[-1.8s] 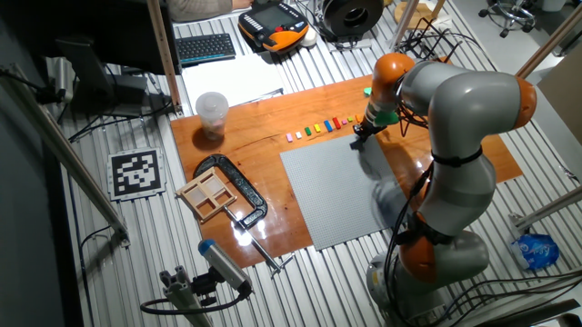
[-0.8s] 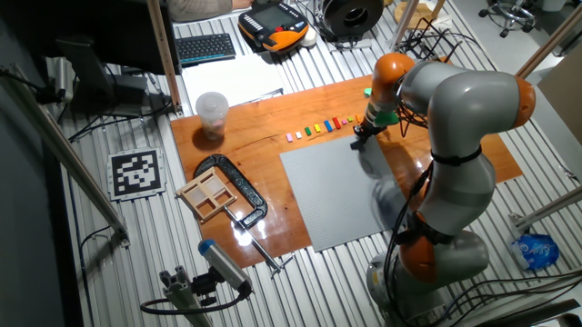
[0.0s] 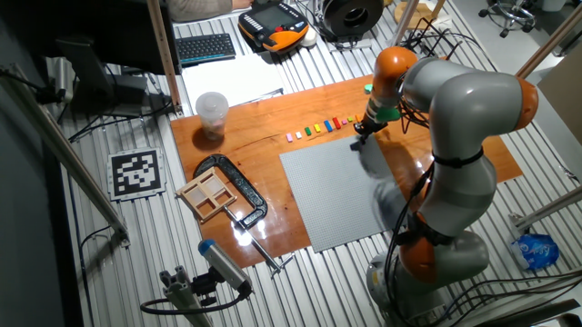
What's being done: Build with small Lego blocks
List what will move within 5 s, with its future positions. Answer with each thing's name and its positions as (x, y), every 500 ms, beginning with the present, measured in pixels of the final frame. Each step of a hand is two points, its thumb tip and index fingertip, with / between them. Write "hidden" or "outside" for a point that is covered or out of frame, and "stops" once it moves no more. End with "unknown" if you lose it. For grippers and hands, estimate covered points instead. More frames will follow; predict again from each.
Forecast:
human hand: outside outside outside outside (224, 9)/(221, 19) (225, 10)/(222, 20) (230, 18)/(226, 27) (246, 43)/(245, 50) (262, 68)/(264, 73) (271, 84)/(274, 87) (268, 88)/(271, 93)

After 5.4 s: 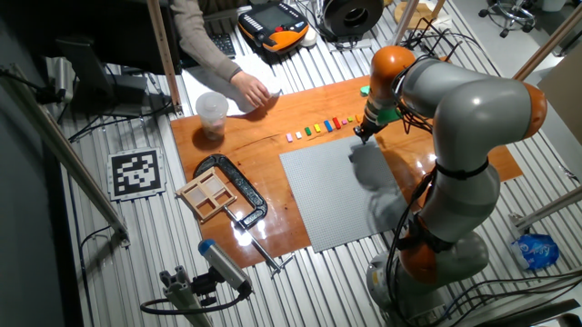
human hand: (266, 92)/(269, 98) (265, 92)/(269, 99) (264, 89)/(268, 97) (256, 69)/(255, 76) (233, 73)/(232, 83) (227, 77)/(224, 89) (223, 79)/(219, 90) (220, 80)/(216, 90) (219, 80)/(215, 90) stops

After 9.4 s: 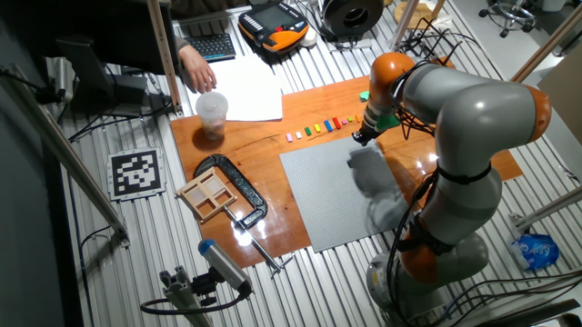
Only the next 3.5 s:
human hand: (215, 82)/(212, 91) (213, 82)/(211, 90) (211, 76)/(210, 85) (210, 53)/(208, 64) outside outside outside outside

